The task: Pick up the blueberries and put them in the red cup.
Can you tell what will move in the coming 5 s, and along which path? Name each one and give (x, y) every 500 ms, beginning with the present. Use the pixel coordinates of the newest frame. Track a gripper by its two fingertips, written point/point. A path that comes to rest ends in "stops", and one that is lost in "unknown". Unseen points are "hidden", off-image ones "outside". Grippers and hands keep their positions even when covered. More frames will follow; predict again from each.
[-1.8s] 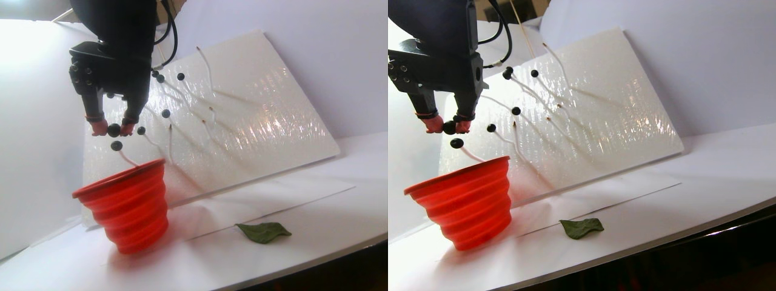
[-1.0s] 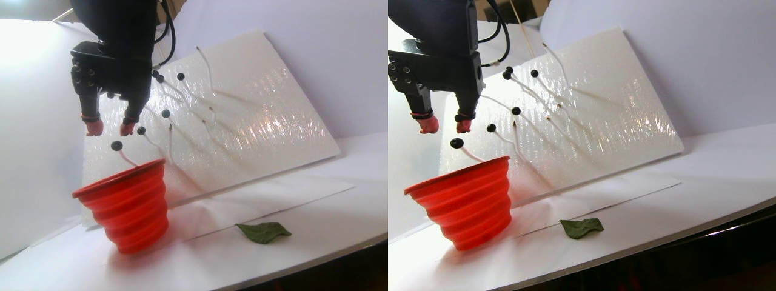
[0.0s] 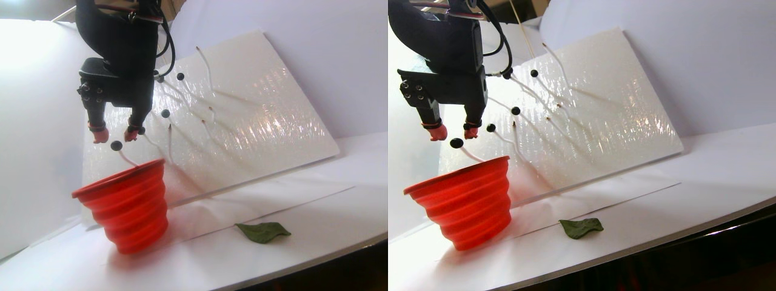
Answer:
black gripper with red fingertips: (102, 138)/(131, 137) (103, 141)/(131, 140) (103, 144)/(130, 143) (104, 147)/(130, 145) (107, 147)/(130, 145) (109, 142)/(130, 141) (108, 137)/(130, 136) (102, 136)/(129, 135) (96, 137)/(128, 136) (109, 132)/(138, 131) (123, 123)/(150, 123)

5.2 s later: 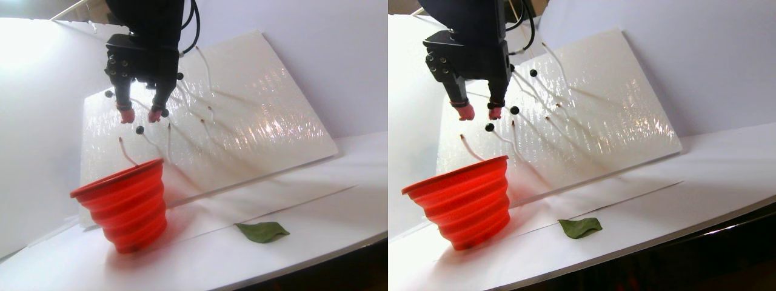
black gripper with red fingertips: (127, 119)/(154, 119) (141, 107)/(165, 107) (150, 102)/(173, 101) (152, 105)/(173, 104) (153, 108)/(173, 107) (154, 111)/(173, 109) (154, 112)/(174, 110) (154, 112)/(174, 110) (154, 112)/(175, 110) (152, 114)/(173, 112) (149, 116)/(170, 115)

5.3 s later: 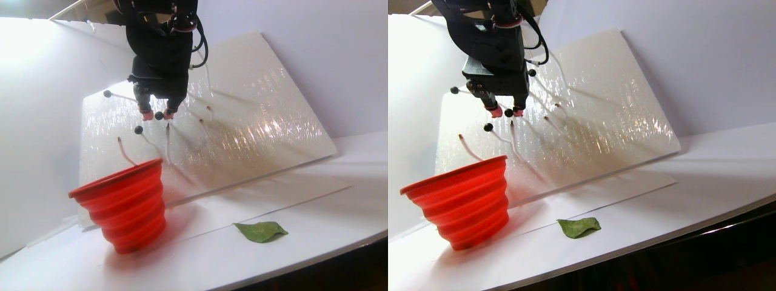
dark blueberry: (159, 115) (160, 115) (160, 115) (160, 114) (159, 111) (150, 109) (134, 106) (124, 115) (118, 125) hidden hidden
black gripper with red fingertips: (148, 118)/(169, 116) (150, 118)/(169, 115) (152, 118)/(169, 115) (150, 116)/(169, 115) (150, 114)/(169, 113) (139, 111)/(160, 110) (123, 107)/(145, 107) (113, 116)/(136, 116) (105, 125)/(130, 125) (105, 118)/(133, 119) (109, 110)/(139, 111)

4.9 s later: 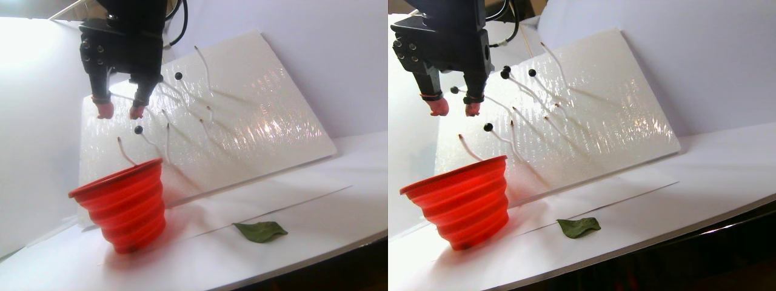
black gripper with red fingertips: (105, 113)/(136, 114) (123, 101)/(151, 101) (141, 89)/(167, 88) (153, 74)/(176, 73) (154, 68)/(178, 67) (154, 73)/(177, 72) (151, 73)/(174, 71) (149, 77)/(172, 74) stops

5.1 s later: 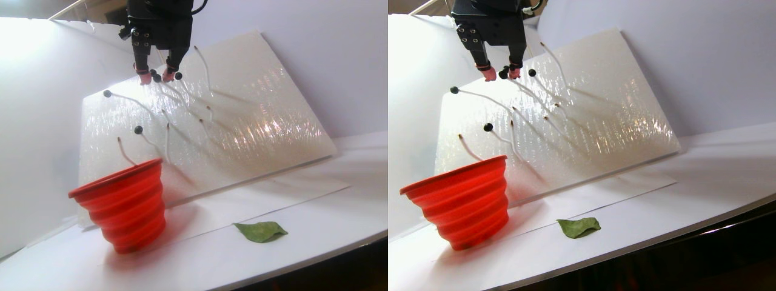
dark blueberry: (158, 78) (158, 78) (158, 77) (155, 70) (143, 61) (131, 65) (118, 79) (115, 98) (113, 116) hidden hidden
black gripper with red fingertips: (147, 81)/(169, 79) (148, 80)/(168, 78) (149, 79)/(167, 77) (146, 72)/(165, 70) (133, 62)/(154, 61) (120, 66)/(143, 65) (106, 79)/(130, 79) (103, 98)/(127, 98) (101, 118)/(125, 116) (101, 122)/(127, 122) (98, 127)/(130, 127)

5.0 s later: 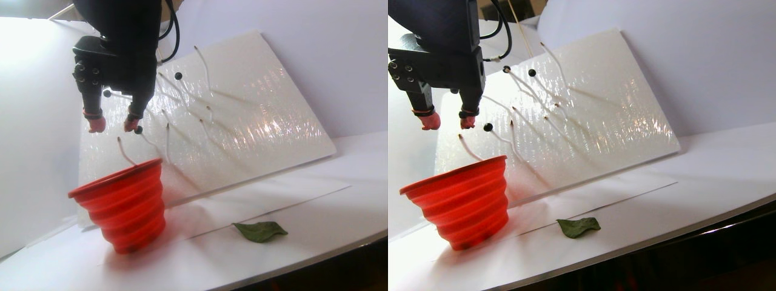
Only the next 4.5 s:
black gripper with red fingertips: (98, 127)/(130, 127) (113, 123)/(141, 122) (123, 114)/(150, 113) (126, 110)/(152, 107) (127, 113)/(152, 111) (126, 118)/(150, 115) (121, 124)/(144, 120) (122, 126)/(145, 122) stops

